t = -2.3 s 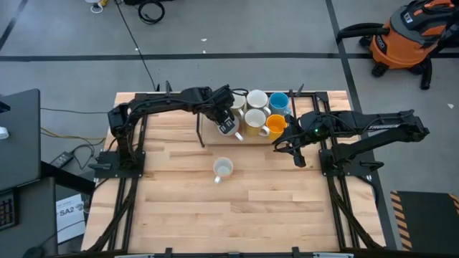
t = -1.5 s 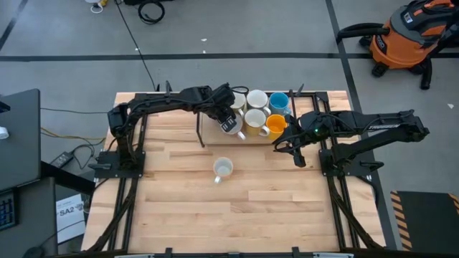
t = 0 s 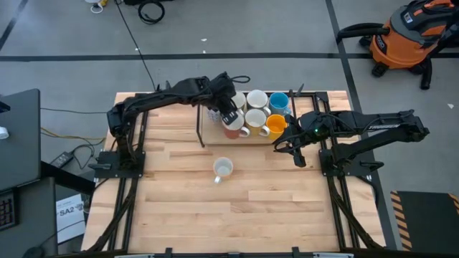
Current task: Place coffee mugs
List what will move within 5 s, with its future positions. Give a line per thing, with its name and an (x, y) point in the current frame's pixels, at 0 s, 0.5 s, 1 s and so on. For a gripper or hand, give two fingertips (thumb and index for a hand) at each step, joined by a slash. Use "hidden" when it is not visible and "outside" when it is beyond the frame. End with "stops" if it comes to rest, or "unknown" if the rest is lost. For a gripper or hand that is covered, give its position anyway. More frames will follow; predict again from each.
peach mug with white handle: (223, 169) (223, 169) (223, 169) (223, 169) (222, 169) (222, 168) (220, 160) (216, 146) (214, 137) (213, 129) (212, 126)
robot's left gripper: (229, 106)/(233, 111) (238, 121)/(239, 129) (235, 151)/(232, 159) (229, 153)/(226, 161) (227, 156)/(225, 161) (226, 158)/(226, 159) (222, 151)/(222, 153) (212, 133)/(212, 134) (207, 120)/(208, 121) stops

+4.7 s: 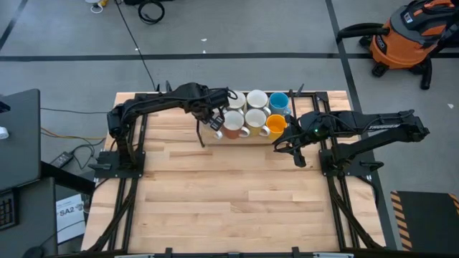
robot's left gripper: (205, 116)/(206, 116) (206, 118)/(207, 119) (206, 118)/(207, 119) (204, 117)/(209, 120) (204, 116)/(208, 119) (203, 117)/(208, 119) (205, 114)/(210, 116) (205, 112)/(210, 115) (215, 98)/(219, 102) (220, 103)/(222, 110) (196, 118)/(197, 126)

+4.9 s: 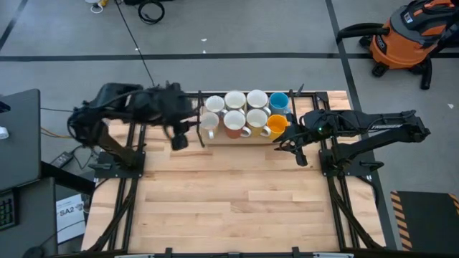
robot's left gripper: (200, 114)/(202, 122) (196, 135)/(196, 142) (185, 139)/(185, 145) (180, 140)/(180, 146) stops
robot's right gripper: (274, 149)/(273, 143) (274, 149)/(273, 143) (274, 149)/(273, 143) (274, 149)/(273, 143) (274, 149)/(273, 143) (274, 149)/(273, 143) (274, 149)/(273, 143) (274, 149)/(273, 143) (274, 149)/(273, 143) (274, 149)/(273, 143) (280, 135)/(279, 129)

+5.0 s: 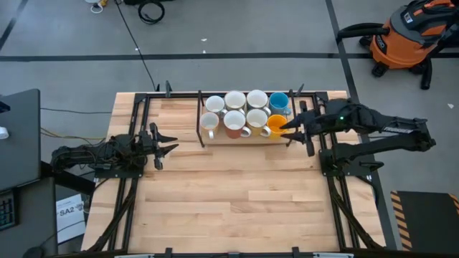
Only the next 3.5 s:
human hand: outside outside outside outside outside (6, 254)/(19, 246) (11, 255)/(23, 247) (20, 257)/(29, 248)
robot's right gripper: (280, 135)/(279, 129) (290, 133)/(290, 128) (294, 136)/(293, 131) (289, 138)/(288, 134) (285, 140)/(285, 135) stops

